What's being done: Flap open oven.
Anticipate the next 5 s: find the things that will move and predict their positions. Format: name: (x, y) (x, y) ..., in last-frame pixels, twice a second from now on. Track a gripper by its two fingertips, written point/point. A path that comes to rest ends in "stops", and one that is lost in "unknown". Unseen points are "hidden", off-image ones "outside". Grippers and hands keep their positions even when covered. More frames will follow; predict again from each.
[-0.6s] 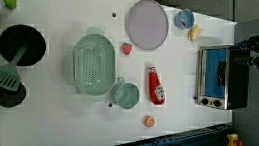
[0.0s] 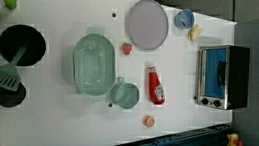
blue oven door with black handle: (216, 73) (216, 73) (216, 73) (216, 73) (216, 73) (216, 73) (216, 73) (215, 73) (209, 73) (200, 73) (194, 72)
robot gripper: outside (249, 88)/(249, 85) (245, 86)/(245, 84) (239, 83)/(239, 81) (233, 79)/(233, 77) (228, 77)/(228, 75) (225, 77)/(225, 75) (220, 76)/(220, 74) (210, 75)/(210, 73) (196, 75)/(196, 72) (188, 75)/(188, 73)

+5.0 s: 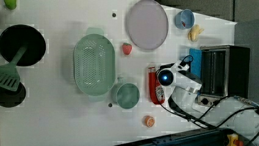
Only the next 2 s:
robot gripper: (187, 75)/(187, 73) (190, 71)/(190, 69) (193, 67)/(193, 65) (213, 69)/(213, 67) (233, 71)/(233, 68)

